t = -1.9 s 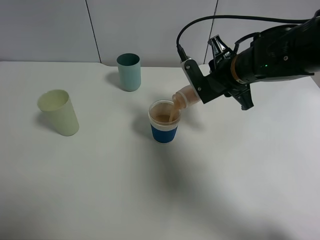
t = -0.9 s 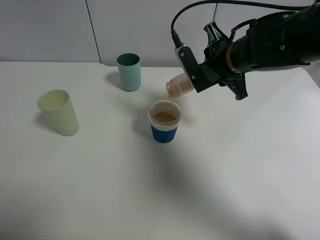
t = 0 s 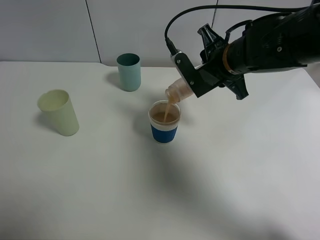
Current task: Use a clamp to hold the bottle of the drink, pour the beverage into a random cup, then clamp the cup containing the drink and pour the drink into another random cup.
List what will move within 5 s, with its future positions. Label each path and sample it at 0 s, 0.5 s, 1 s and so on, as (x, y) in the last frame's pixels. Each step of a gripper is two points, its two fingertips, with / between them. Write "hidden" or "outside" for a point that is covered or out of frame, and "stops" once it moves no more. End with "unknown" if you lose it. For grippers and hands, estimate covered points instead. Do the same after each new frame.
clear bottle with pink label: (195, 80) (195, 81) (194, 82) (193, 81) (192, 80) (190, 80) (188, 75) (187, 70) (187, 72) (186, 70) (188, 65)
right gripper: (211, 84)/(201, 62) (212, 84)/(201, 62) (211, 84)/(198, 62) (210, 82)/(197, 62) (209, 82)/(195, 61) (207, 81)/(194, 61) (206, 76)/(192, 56) (204, 71)/(190, 51) (204, 71)/(189, 52) (202, 71)/(189, 52) (203, 73)/(197, 51)

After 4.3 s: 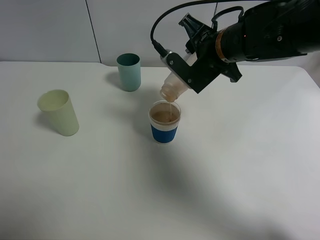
clear bottle with pink label: (185, 72) (187, 67) (190, 61) (192, 56) (202, 41) (214, 27) (245, 43) (257, 54) (255, 57) (251, 59) (246, 61)
right gripper: (202, 71)/(186, 52) (203, 72)/(194, 51) (203, 74)/(202, 51) (204, 76)/(210, 50) (205, 66)/(220, 46) (209, 56)/(230, 42) (231, 69)/(257, 63) (241, 76)/(267, 76) (238, 75)/(263, 78) (234, 74)/(258, 79) (230, 75)/(254, 80)

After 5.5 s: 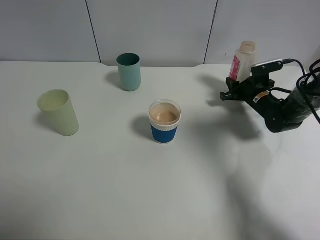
right gripper: (227, 80)/(249, 85) (227, 84)/(248, 88) (228, 82)/(251, 86) (227, 79)/(253, 83) (227, 76)/(256, 80) (228, 71)/(259, 74) (230, 66)/(260, 67) (238, 58)/(267, 57) (260, 31)/(287, 28) (282, 28)/(308, 22) (293, 40)/(318, 32)

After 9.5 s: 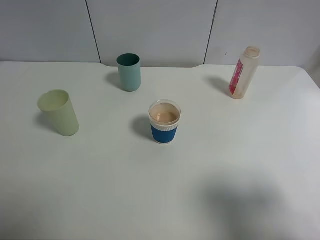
left gripper: outside outside outside outside outside (46, 91)/(3, 68) (70, 91)/(30, 71) (103, 92)/(66, 74) (118, 117)/(85, 96) (117, 131)/(86, 110) (124, 138)/(95, 116)

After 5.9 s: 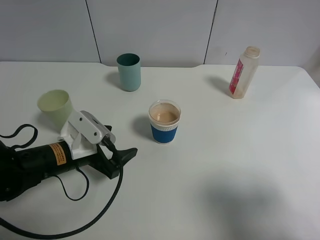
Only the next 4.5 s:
left gripper: (137, 151)/(111, 127) (146, 151)/(123, 127) (155, 145)/(129, 121) (161, 142)/(136, 118) (168, 142)/(144, 117) (172, 143)/(148, 118) (174, 139)/(151, 115) (178, 138)/(155, 114) (182, 138)/(159, 114) (187, 139)/(164, 115)

